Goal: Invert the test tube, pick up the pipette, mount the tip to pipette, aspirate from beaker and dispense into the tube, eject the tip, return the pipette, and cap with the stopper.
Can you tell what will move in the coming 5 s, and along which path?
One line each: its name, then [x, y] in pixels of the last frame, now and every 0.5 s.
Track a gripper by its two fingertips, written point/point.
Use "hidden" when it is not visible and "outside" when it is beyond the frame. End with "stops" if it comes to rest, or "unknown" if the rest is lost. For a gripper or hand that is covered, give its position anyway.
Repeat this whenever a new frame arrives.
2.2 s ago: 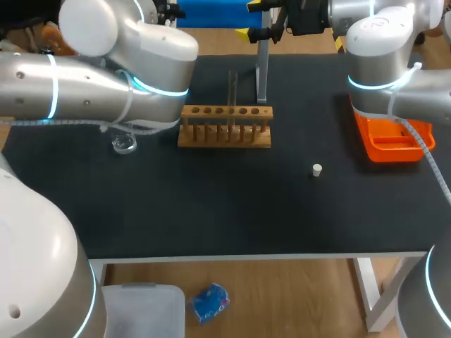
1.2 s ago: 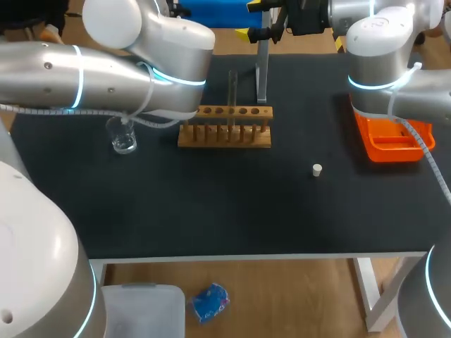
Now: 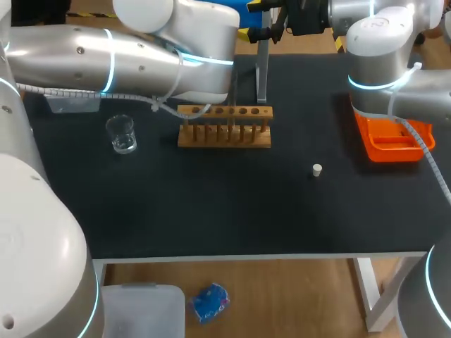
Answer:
robot's left gripper: [170, 13]/[180, 13] [160, 7]/[192, 7] outside outside/[190, 14] outside/[182, 21] [199, 38]/[208, 60] [201, 57]/[218, 76] [201, 65]/[220, 82] stops
robot's right gripper: [234, 33]/[244, 9] [234, 33]/[244, 9] [234, 33]/[244, 9] [234, 33]/[244, 9] [234, 33]/[244, 9] [234, 33]/[244, 9] [234, 33]/[244, 9] [234, 33]/[244, 9] [234, 33]/[244, 9] [264, 51]/[273, 26] [315, 84]/[322, 59]

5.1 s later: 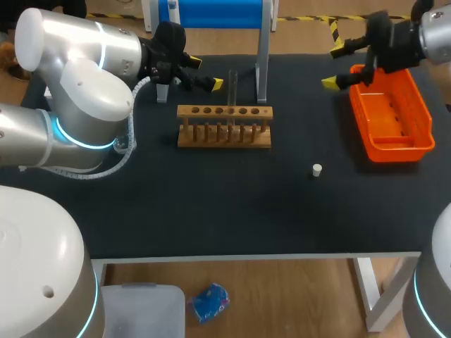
robot's right gripper: [321, 83]/[327, 57] [329, 98]/[333, 73] [348, 149]/[353, 123] [341, 161]/[347, 133] [340, 175]/[345, 149] [325, 182]/[329, 157] [316, 182]/[321, 160] [316, 177]/[319, 163] [315, 174]/[317, 163] [312, 176]/[316, 160] [310, 175]/[314, 161]

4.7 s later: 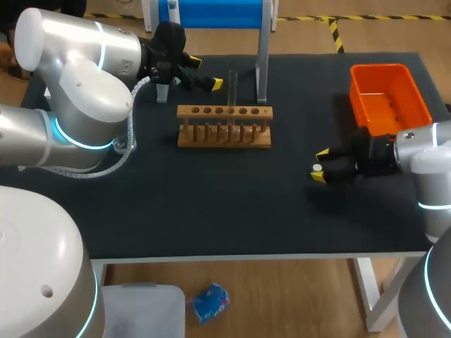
small white stopper: [317, 170] [317, 170] [316, 168] [318, 135] [319, 107] [320, 98] [298, 84] [256, 66] [237, 61] [235, 64] [233, 66]
robot's right gripper: [310, 176]/[314, 160] [310, 173]/[313, 163] [311, 168]/[313, 164] [315, 145]/[317, 140] [311, 101]/[313, 95] [314, 97]/[316, 92] [300, 90]/[302, 85] [250, 60]/[251, 55] [219, 62]/[220, 57] [224, 62]/[225, 58] [228, 67]/[228, 62]

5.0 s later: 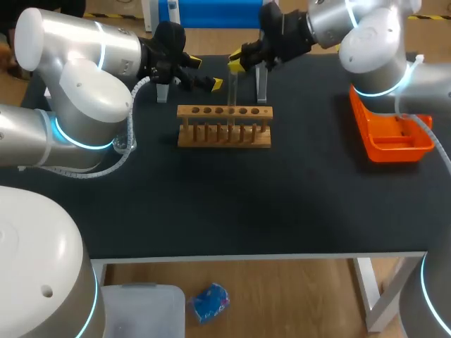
robot's right gripper: [228, 67]/[228, 62] [228, 69]/[228, 65] [227, 65]/[228, 61] [226, 68]/[226, 64] [225, 71]/[226, 67] [226, 76]/[227, 72] [226, 77]/[228, 62] [228, 66]/[230, 47] [229, 59]/[229, 57] [225, 63]/[225, 63] [224, 65]/[224, 65]

